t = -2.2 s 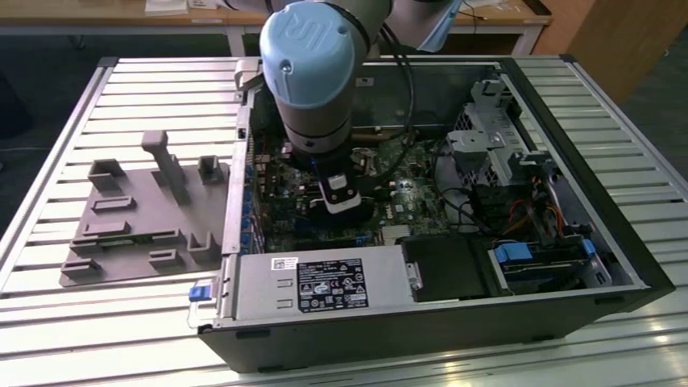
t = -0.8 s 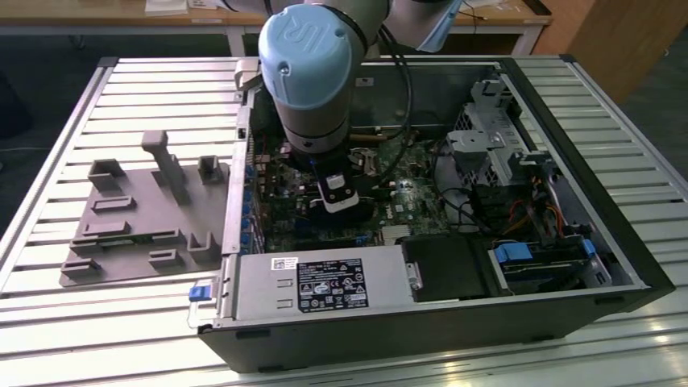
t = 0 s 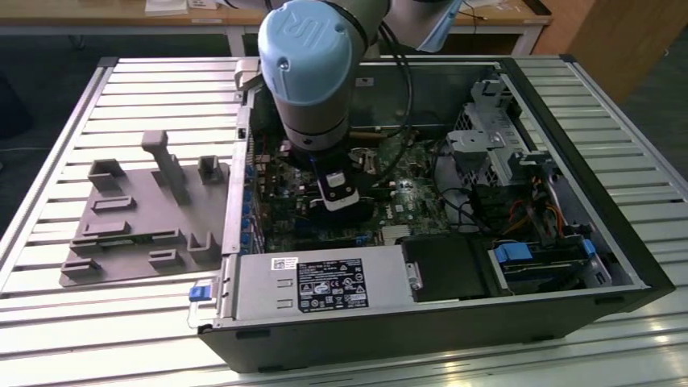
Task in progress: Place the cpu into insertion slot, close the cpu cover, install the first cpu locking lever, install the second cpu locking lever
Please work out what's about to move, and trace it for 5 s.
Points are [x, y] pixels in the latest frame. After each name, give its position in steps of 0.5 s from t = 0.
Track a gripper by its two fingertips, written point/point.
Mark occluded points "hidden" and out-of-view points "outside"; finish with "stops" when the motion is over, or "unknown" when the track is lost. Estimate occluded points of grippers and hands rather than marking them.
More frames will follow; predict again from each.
gripper: [327, 181]/[327, 181] [327, 177]/[327, 177] [327, 176]/[327, 176] [329, 178]/[329, 178] [334, 179]/[334, 179] [344, 178]/[344, 178] [348, 177]/[348, 177] [349, 174]/[349, 174] [351, 171]/[351, 171] [351, 168]/[351, 168] [351, 165]/[351, 165]

